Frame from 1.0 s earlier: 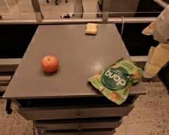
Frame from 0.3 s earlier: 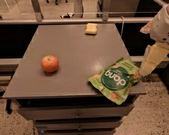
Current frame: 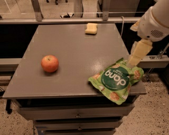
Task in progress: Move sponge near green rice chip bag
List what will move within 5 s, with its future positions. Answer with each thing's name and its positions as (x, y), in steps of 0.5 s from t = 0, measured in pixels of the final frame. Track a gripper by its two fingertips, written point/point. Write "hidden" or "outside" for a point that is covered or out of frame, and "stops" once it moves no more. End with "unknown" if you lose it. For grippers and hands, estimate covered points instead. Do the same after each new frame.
yellow sponge: (91, 29) (91, 29) (91, 29) (91, 29) (91, 29) (91, 29) (91, 29) (92, 29) (92, 28) (93, 27) (95, 24)
robot gripper: (129, 66)/(131, 28) (112, 53)/(118, 23) (103, 46)/(112, 21) (102, 46)/(111, 21) (98, 45)/(109, 21) (92, 40)/(104, 21) (86, 36)/(98, 22) (87, 34)/(98, 23) (90, 33)/(97, 25) (94, 32)/(97, 27) (97, 30)/(98, 26)

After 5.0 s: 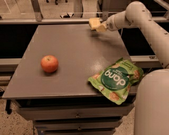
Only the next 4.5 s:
yellow sponge: (95, 24) (97, 28) (102, 33) (108, 41) (110, 45) (109, 45) (109, 48) (109, 51) stops
robot gripper: (97, 30)/(98, 26) (101, 34)/(102, 28) (107, 39)/(109, 32) (115, 45)/(114, 38) (119, 49)/(116, 41) (119, 48)/(115, 40) (122, 52)/(114, 36) (129, 57)/(116, 32) (139, 59)/(125, 30) (143, 58)/(137, 28)

